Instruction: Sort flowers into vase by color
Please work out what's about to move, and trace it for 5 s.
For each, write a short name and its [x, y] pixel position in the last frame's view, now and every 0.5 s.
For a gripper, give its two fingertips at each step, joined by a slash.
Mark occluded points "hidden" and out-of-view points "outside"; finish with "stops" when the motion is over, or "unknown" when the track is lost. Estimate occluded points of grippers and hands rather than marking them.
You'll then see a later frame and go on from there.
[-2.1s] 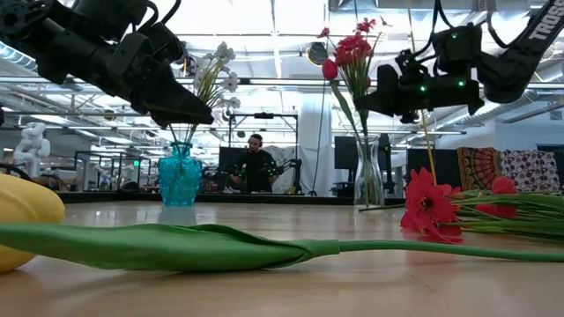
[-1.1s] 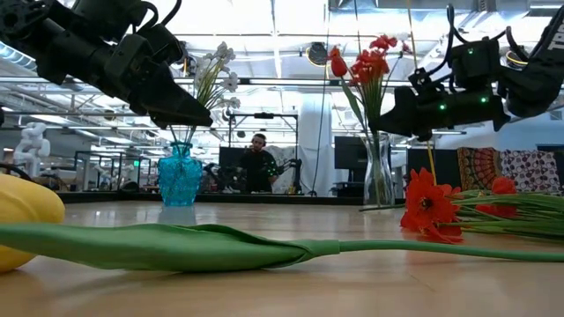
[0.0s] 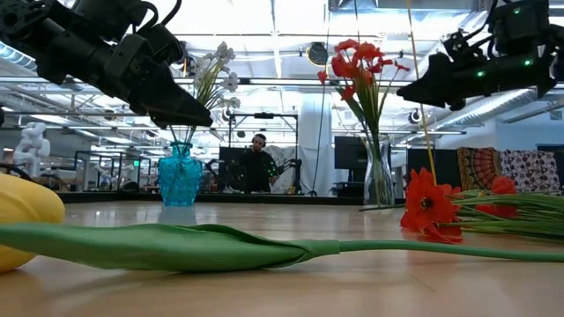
yellow tulip: [198, 241] [198, 241] [198, 241] [198, 241] [198, 241] [197, 242] [193, 241] [200, 222] [207, 204] [214, 192] [221, 186]
robot's left gripper: [213, 122]/[210, 115] [213, 122]/[210, 115] [215, 121]/[215, 116] [279, 117]/[285, 108] [305, 107]/[314, 87] [253, 216]/[252, 207] [262, 280]/[258, 281] [248, 270]/[246, 270] [181, 233]/[180, 233] [199, 196]/[198, 196] [211, 175]/[210, 175]
robot's right gripper: [396, 94]/[402, 98] [436, 110]/[436, 110] [478, 139]/[478, 139] [470, 135]/[470, 135] stops

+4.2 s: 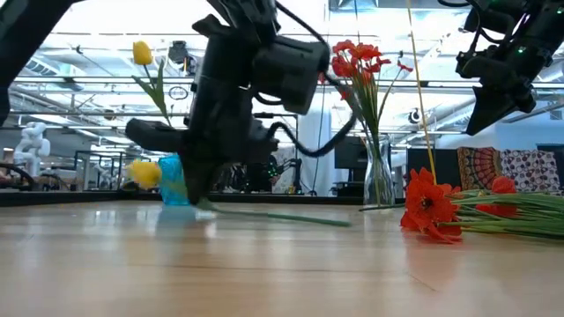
yellow tulip: [210, 196] [217, 190] [224, 183] [231, 176] [222, 195] [231, 203] [249, 202] [271, 193] [286, 186] [289, 182] [290, 178]
robot's left gripper: [190, 204]/[189, 205] [202, 194]/[201, 194] [236, 175]/[236, 175] [219, 177]/[215, 176] [212, 195]/[212, 195] [220, 209]/[215, 210] [239, 202]/[234, 204] [266, 185]/[261, 189] [270, 181]/[265, 185] [270, 180]/[265, 185] [274, 174]/[262, 186]

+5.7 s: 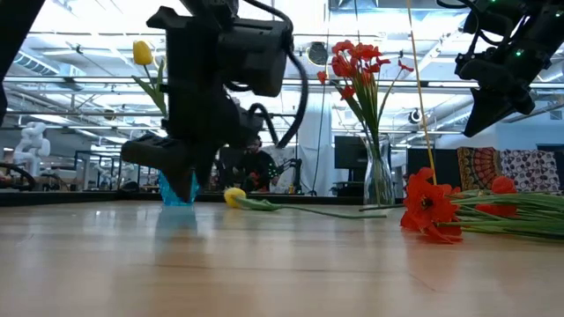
yellow tulip: [282, 205] [282, 205] [282, 205] [282, 205] [282, 205] [274, 205] [243, 204] [235, 205] [218, 206] [224, 173] [232, 134]
robot's left gripper: [204, 187]/[186, 201] [195, 184]/[207, 198] [229, 187]/[254, 190] [280, 181]/[308, 170] [276, 190]/[302, 179] [261, 212]/[286, 204] [213, 217]/[243, 218] [201, 217]/[228, 221] [213, 220]/[215, 220] [246, 220]/[246, 220] [326, 167]/[326, 167]

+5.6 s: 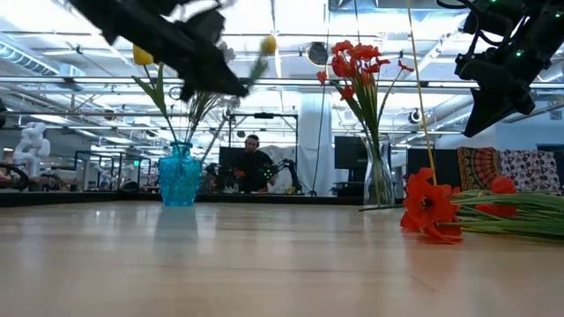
yellow tulip: [242, 91] [192, 48] [186, 57] [185, 74] [178, 91] [178, 101] [185, 101] [183, 98] [176, 97] stops
robot's left gripper: [250, 98]/[250, 98] [200, 43]/[200, 43] [188, 55]/[188, 55] [194, 76]/[195, 76] [178, 104]/[179, 104] [179, 114]/[182, 114] [186, 107]/[195, 105] [177, 91]/[187, 90] [164, 86]/[174, 86] [168, 83]/[177, 79] [178, 138]/[184, 132]
robot's right gripper: [467, 136]/[467, 136] [454, 129]/[454, 129] [428, 109]/[428, 109] [427, 116]/[427, 116] [425, 126]/[425, 126] [421, 126]/[421, 126] [421, 126]/[421, 126] [422, 127]/[422, 127] [423, 127]/[423, 127] [423, 127]/[423, 127] [450, 143]/[450, 143]

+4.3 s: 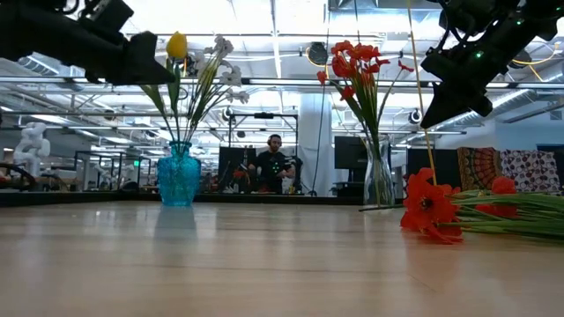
red flower bunch: [480, 209] [480, 209] [480, 209] [480, 209] [480, 209] [480, 209] [480, 209] [464, 204] [412, 113] [398, 48] [423, 37]
robot's left gripper: [166, 80]/[175, 79] [178, 115]/[184, 108] [181, 146]/[187, 140] [182, 149]/[186, 143] [177, 157]/[181, 153] [174, 163]/[177, 160] stops
robot's right gripper: [423, 127]/[423, 127] [424, 129]/[424, 129] [479, 150]/[479, 150] [488, 153]/[488, 153] [539, 143]/[539, 143] outside outside outside [450, 138]/[450, 138] [412, 41]/[412, 41] [440, 55]/[440, 55]

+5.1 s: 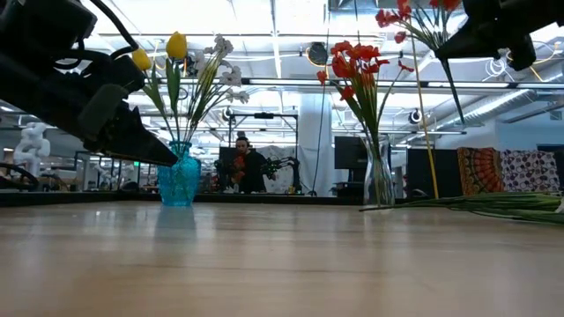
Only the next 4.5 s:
red flower bunch: [428, 35] [406, 21] [426, 18] [418, 37] [407, 51] [398, 65] [389, 86] [379, 99] [375, 103] [375, 104]
robot's right gripper: [439, 54]/[439, 54] [415, 39]/[415, 39] [420, 36]/[421, 36] [416, 58]/[416, 58] [395, 74]/[395, 74] [386, 85]/[386, 85] [378, 114]/[378, 114] [375, 126]/[378, 128] [378, 124]/[385, 127] [390, 123]/[396, 126]

